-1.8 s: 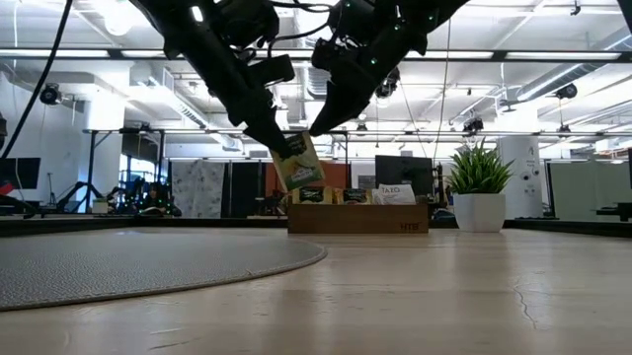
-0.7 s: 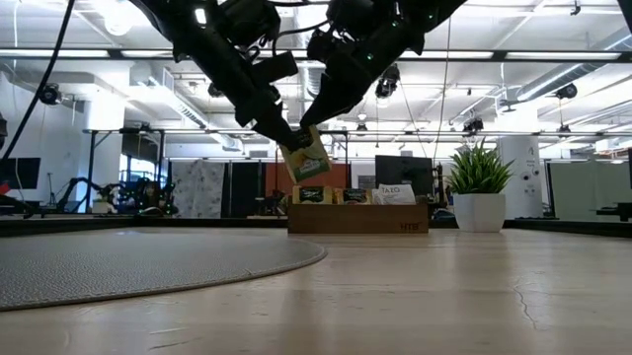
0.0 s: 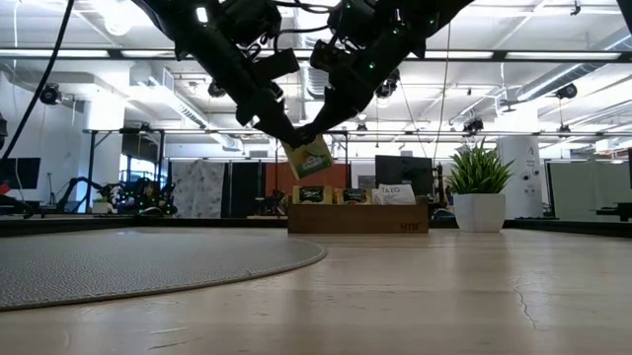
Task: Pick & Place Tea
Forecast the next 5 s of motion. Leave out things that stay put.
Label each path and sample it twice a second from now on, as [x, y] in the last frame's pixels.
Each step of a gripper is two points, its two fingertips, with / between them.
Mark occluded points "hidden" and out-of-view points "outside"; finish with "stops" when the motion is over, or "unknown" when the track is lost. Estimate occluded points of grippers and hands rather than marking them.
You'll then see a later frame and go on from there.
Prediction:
green and yellow tea packet: [307, 154] [310, 157] [313, 167] [310, 187] [310, 198] [314, 205] stops
robot's left gripper: [298, 143]/[298, 143] [296, 143]/[296, 144] [282, 112]/[287, 114] [271, 102]/[277, 101] [271, 102]/[277, 102] [269, 106]/[274, 105] [269, 106]/[274, 106] [268, 105]/[276, 101] [279, 83]/[282, 70] [225, 92]/[226, 73] [182, 101]/[178, 82]
robot's right gripper: [307, 136]/[308, 136] [311, 140]/[311, 140] [314, 151]/[314, 151] [311, 171]/[311, 171] [313, 183]/[313, 183] [320, 197]/[320, 197] [317, 190]/[319, 192] [314, 126]/[316, 133] [388, 91]/[387, 99] [443, 89]/[441, 97] [457, 116]/[454, 125]

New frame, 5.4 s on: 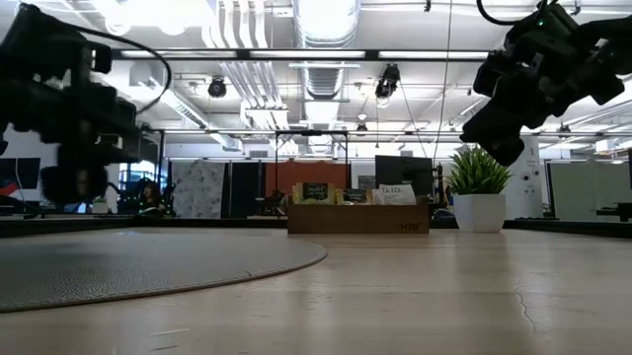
robot's left gripper: [139, 165]/[142, 143] [98, 148]/[101, 122] [103, 73]/[98, 45] [105, 70]/[98, 41] [106, 68]/[99, 40] [106, 66]/[99, 38] [150, 88]/[146, 65] [156, 109]/[157, 87] [158, 125]/[161, 104] [163, 124]/[157, 111] [165, 117]/[158, 109]
robot's right gripper: [463, 131]/[461, 138] [464, 128]/[461, 136] [477, 77]/[473, 84] [494, 71]/[489, 78] [502, 85]/[496, 92] [514, 68]/[507, 75] [543, 50]/[533, 59] [544, 50]/[534, 59] [555, 45]/[543, 54] stops

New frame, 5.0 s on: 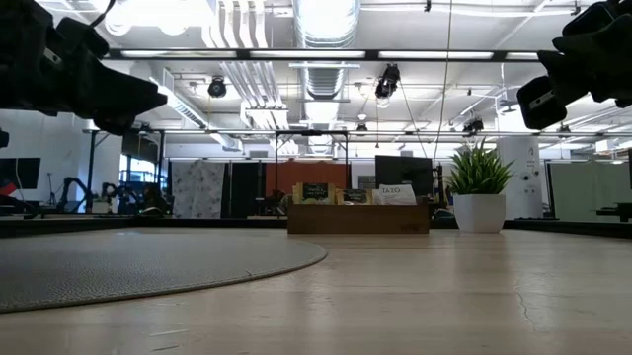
robot's left gripper: [165, 117]/[158, 109] [166, 116]/[158, 109] [166, 115]/[158, 106] [163, 104]/[156, 94] [161, 101]/[152, 91] stops
robot's right gripper: [555, 45]/[543, 54] [555, 45]/[543, 54] [554, 45]/[542, 54] [555, 44]/[543, 54] [582, 31]/[567, 41] [585, 29]/[569, 40] [595, 25]/[578, 35] [522, 71]/[514, 72] stops

